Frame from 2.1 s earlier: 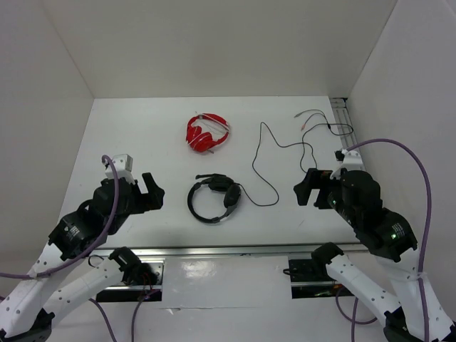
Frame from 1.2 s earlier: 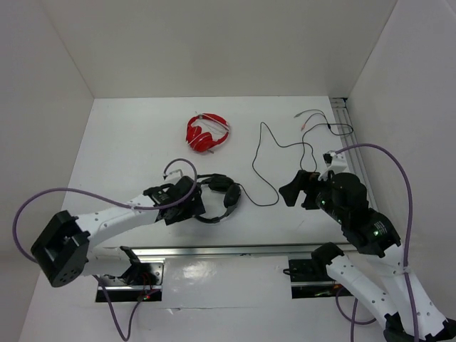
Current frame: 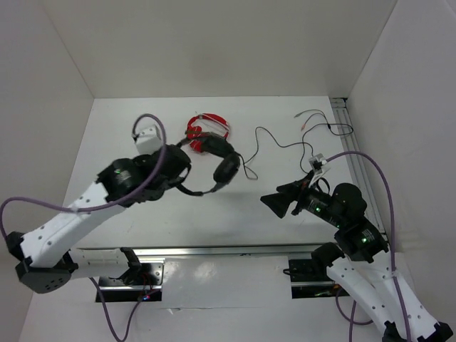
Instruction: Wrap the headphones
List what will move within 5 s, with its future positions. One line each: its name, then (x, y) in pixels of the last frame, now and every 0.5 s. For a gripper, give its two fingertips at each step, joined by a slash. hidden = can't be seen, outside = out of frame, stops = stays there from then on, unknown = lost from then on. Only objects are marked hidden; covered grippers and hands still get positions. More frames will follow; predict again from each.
black headphones: (211, 161) (194, 156) (182, 154) (179, 156) (178, 159) (178, 157) (178, 157) (177, 159) (174, 166) (194, 194) (227, 232)
black headphone cable: (295, 141) (291, 148) (289, 152) (289, 153) (289, 153) (289, 153) (289, 153) (289, 153) (286, 155) (291, 153) (299, 150)
robot's left gripper: (171, 175)/(173, 174) (127, 145)/(130, 144) (144, 155)/(147, 155) (136, 157)/(138, 157) (135, 161)/(138, 161) (137, 157)/(139, 157) (134, 158)/(137, 158) (136, 161)/(138, 161) (129, 161)/(132, 161) (167, 184)/(170, 185) (201, 207)/(203, 209)
robot's right gripper: (261, 196)/(276, 187) (231, 193)/(244, 179) (216, 186)/(232, 168) (221, 179)/(238, 166) (224, 194)/(237, 172) (216, 208)/(225, 189) (217, 199)/(224, 190) (219, 190)/(229, 179) (222, 193)/(222, 193) (234, 171)/(234, 171) (235, 182)/(235, 182)

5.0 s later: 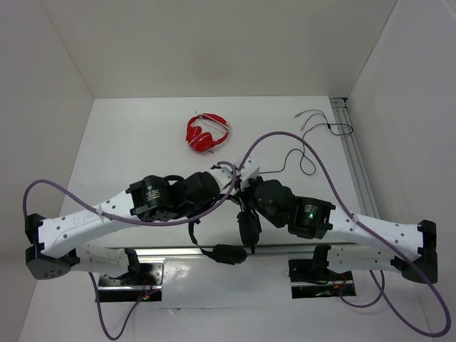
black headphones: (227, 232) (214, 236) (205, 241) (208, 224) (199, 188) (186, 142) (187, 110) (200, 111) (197, 134) (195, 158) (208, 186)
black headphone cable: (299, 150) (294, 154) (295, 154) (296, 153) (284, 154) (266, 156) (256, 162) (255, 180) (255, 182) (254, 180) (257, 169)
robot's left gripper: (201, 207)/(203, 209) (189, 203)/(190, 204) (184, 205)/(186, 207) (176, 192)/(178, 194) (172, 182)/(174, 183) (137, 150)/(140, 150) (133, 118)/(136, 118) (155, 112)/(158, 112) (163, 140)/(165, 140) (165, 156)/(167, 156) (180, 171)/(182, 171)
robot's right gripper: (235, 182)/(235, 182) (221, 194)/(231, 180) (209, 198)/(220, 180) (211, 202)/(220, 185) (208, 200)/(216, 186) (211, 214)/(213, 211) (206, 234)/(206, 234) (208, 238)/(208, 238) (209, 225)/(209, 225) (199, 206)/(199, 206) (231, 152)/(231, 152)

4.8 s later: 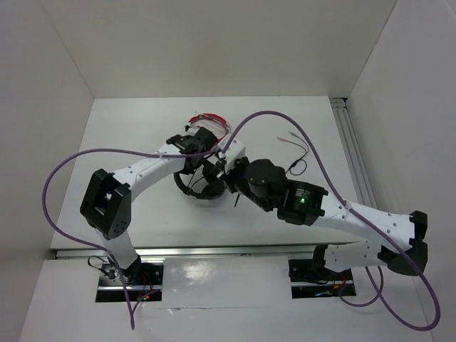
black headphones: (202, 181) (220, 196) (225, 202) (220, 198) (216, 156) (194, 138) (176, 129) (186, 171) (218, 190) (218, 188) (211, 192)
black headphone cable: (260, 169) (252, 170) (249, 172) (247, 173) (247, 161) (235, 163) (227, 166) (241, 180) (235, 182) (228, 182) (218, 185)
robot's left gripper: (174, 169)/(176, 169) (194, 178)/(195, 179) (198, 177)/(200, 178) (191, 177)/(193, 178) (175, 146)/(177, 146) (154, 140)/(156, 139) (133, 133)/(135, 132) (155, 170)/(157, 169) (186, 184)/(188, 184) (185, 174)/(188, 175) (174, 178)/(176, 179)
robot's right gripper: (217, 163)/(217, 163) (255, 135)/(255, 135) (261, 123)/(261, 123) (257, 129)/(257, 129) (219, 164)/(220, 163) (200, 195)/(201, 194) (201, 222)/(201, 222) (199, 206)/(199, 206) (245, 155)/(245, 155) (230, 156)/(230, 156) (204, 173)/(206, 170)

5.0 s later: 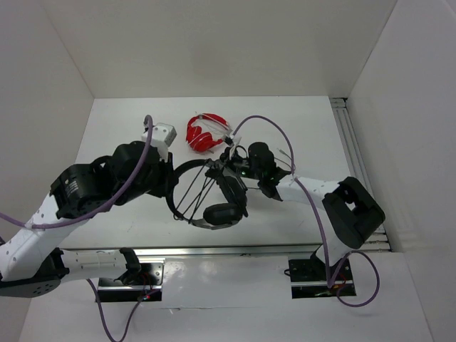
black headphones: (213, 195) (186, 155) (196, 116) (196, 152) (204, 189) (229, 208) (220, 195) (215, 185) (208, 178) (202, 173) (198, 168)
black headphone cable: (220, 186) (187, 168) (209, 175) (205, 184) (216, 188) (229, 197) (213, 186) (204, 181) (196, 178) (190, 174) (185, 170)
robot's left gripper: (175, 178)/(178, 179) (146, 155)/(148, 155) (157, 121)/(160, 120) (162, 152)/(164, 152) (174, 183)/(176, 183) (202, 193)/(204, 194) (187, 170)/(189, 171) (180, 169)/(182, 170) (171, 171)/(174, 171) (164, 165)/(166, 165) (156, 163)/(159, 163)
robot's right gripper: (205, 173)/(207, 171) (209, 190)/(210, 189) (209, 213)/(209, 213) (204, 211)/(204, 211) (240, 165)/(240, 165) (250, 154)/(250, 154) (228, 162)/(228, 162) (205, 183)/(206, 181) (195, 194)/(197, 190) (190, 210)/(196, 203) (214, 176)/(233, 176)

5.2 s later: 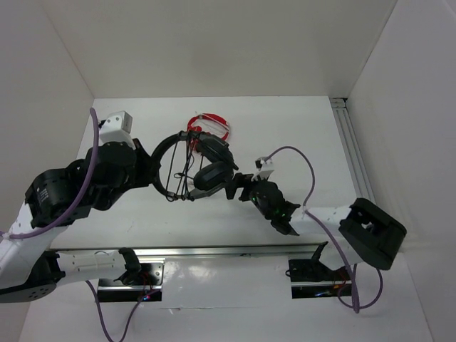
black headphones: (197, 165) (198, 168) (200, 171) (188, 154) (192, 138) (186, 176) (202, 205) (212, 221) (210, 220) (210, 214) (211, 196)
black headphone cable: (183, 168) (184, 171) (187, 174) (180, 163) (184, 153) (183, 184) (198, 203) (204, 214) (200, 212) (203, 204) (204, 188)
robot's left gripper: (156, 163)/(159, 163) (157, 164)/(159, 164) (162, 167)/(164, 167) (147, 157)/(150, 156) (153, 139)/(155, 138) (152, 170)/(154, 170) (182, 189)/(184, 190) (185, 194)/(187, 195) (185, 190)/(186, 191) (179, 184)/(181, 185) (179, 177)/(182, 178)
robot's right gripper: (224, 182)/(244, 179) (210, 200)/(227, 185) (214, 184)/(214, 184) (212, 211)/(212, 211) (207, 238)/(207, 238) (203, 230)/(203, 230) (235, 179)/(235, 179) (234, 175)/(234, 175) (218, 187)/(219, 185) (220, 197)/(230, 184) (229, 205)/(246, 189)

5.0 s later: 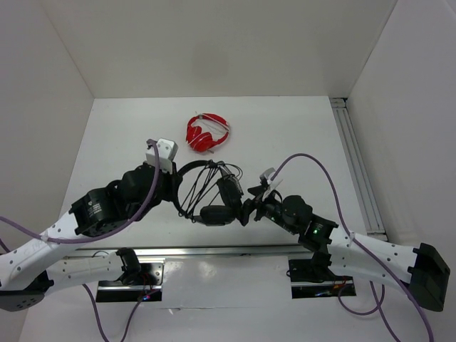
black headphones: (211, 194) (205, 189) (191, 201) (185, 197) (181, 183) (178, 182) stops
black headphone cable: (204, 187) (197, 184) (182, 200) (176, 198) (173, 182) stops
robot's left gripper: (180, 176)/(182, 177) (171, 180)/(173, 179) (154, 206)/(156, 205) (156, 208)/(158, 207) (153, 191)/(154, 190) (149, 195)/(157, 189) (137, 194)/(154, 179) (125, 192)/(147, 184) (115, 217)/(138, 215) (114, 218)/(137, 215) (108, 222)/(131, 216)
robot's right gripper: (229, 205)/(247, 189) (247, 196)/(269, 190) (259, 198)/(281, 196) (254, 204)/(276, 201) (244, 210)/(265, 205) (236, 219)/(258, 210) (232, 225)/(253, 215) (235, 215)/(260, 206) (282, 183)/(307, 180) (301, 187)/(328, 185) (308, 187)/(335, 184)

